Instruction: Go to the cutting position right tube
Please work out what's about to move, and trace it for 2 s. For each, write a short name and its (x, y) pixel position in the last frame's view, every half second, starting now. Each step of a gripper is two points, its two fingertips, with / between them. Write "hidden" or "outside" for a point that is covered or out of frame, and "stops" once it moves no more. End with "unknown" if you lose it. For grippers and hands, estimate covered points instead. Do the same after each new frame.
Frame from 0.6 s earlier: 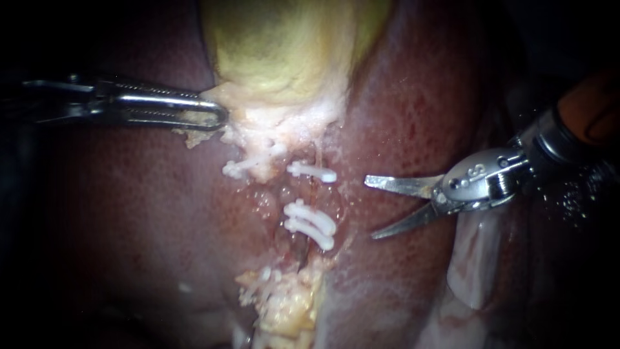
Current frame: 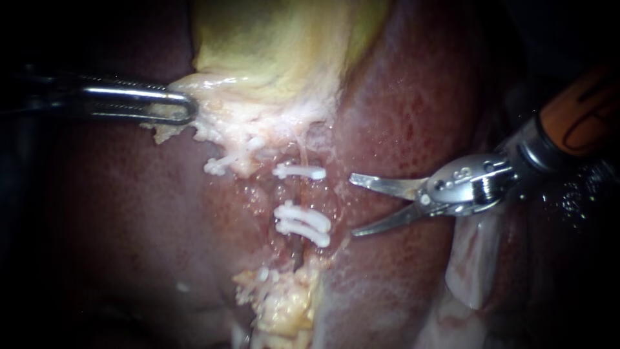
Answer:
right gripper: (350, 177)/(352, 234) (306, 182)/(295, 228) (286, 181)/(277, 224) (258, 187)/(258, 234) (237, 197)/(242, 244)

